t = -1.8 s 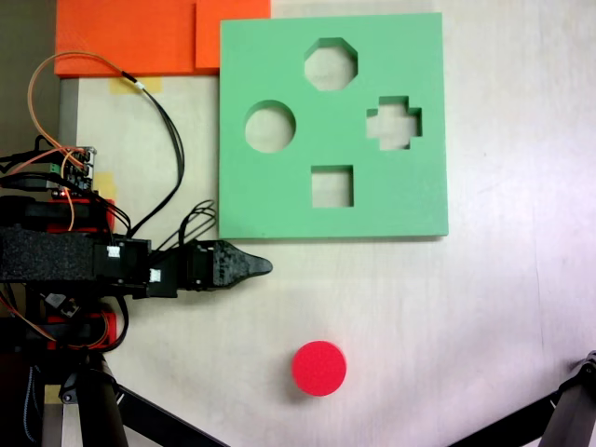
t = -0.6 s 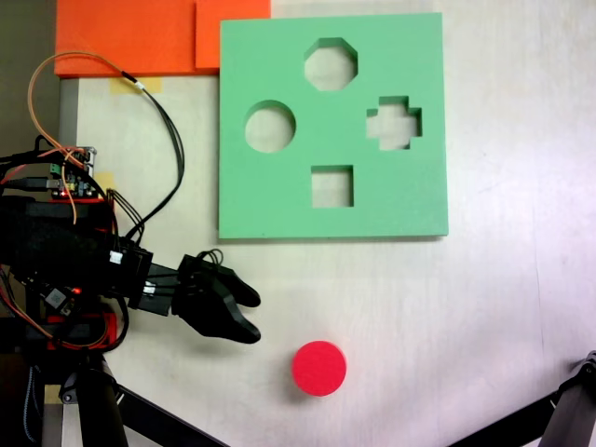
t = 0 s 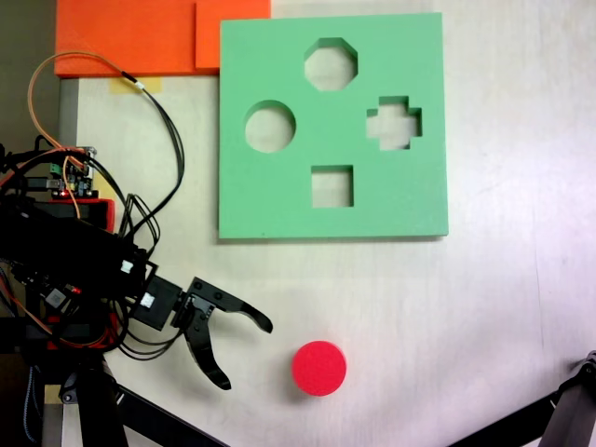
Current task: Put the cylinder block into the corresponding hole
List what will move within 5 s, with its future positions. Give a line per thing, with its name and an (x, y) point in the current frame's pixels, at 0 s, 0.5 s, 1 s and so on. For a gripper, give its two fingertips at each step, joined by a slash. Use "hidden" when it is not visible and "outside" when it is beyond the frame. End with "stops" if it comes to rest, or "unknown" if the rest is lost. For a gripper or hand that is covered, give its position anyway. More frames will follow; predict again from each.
red cylinder block: (319, 368) (323, 374) (323, 374) (329, 375) (343, 371) (360, 364) (375, 361) (385, 359) stops
gripper: (250, 376)/(257, 331) (288, 405)/(300, 335) (320, 411)/(331, 342) (332, 413)/(344, 346) (358, 391)/(362, 350) (361, 362)/(364, 332) (347, 335)/(342, 280) (350, 379)/(351, 318) (381, 386)/(383, 325) (394, 392)/(396, 331) (407, 381)/(406, 339)

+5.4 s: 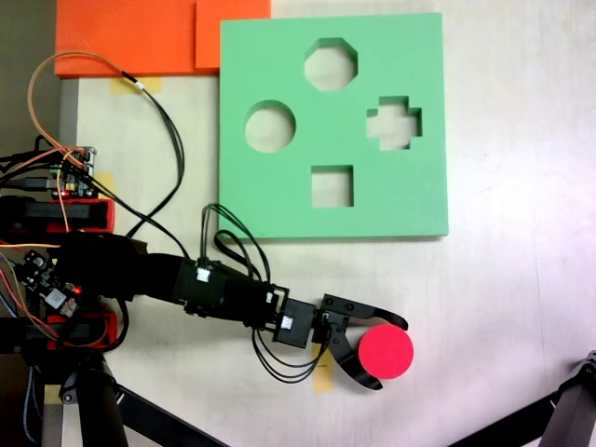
red cylinder block: (386, 351) (358, 307) (304, 186) (277, 123) (274, 116) (271, 110) (269, 121) stops
gripper: (401, 378)/(399, 336) (372, 336)/(374, 294) (334, 145)/(308, 128) (300, 131)/(267, 125) (293, 116)/(260, 114) (299, 109)/(265, 109) (286, 145)/(243, 141) (266, 178)/(254, 154) (296, 261)/(291, 257) (273, 258)/(241, 264) (266, 274)/(231, 274)

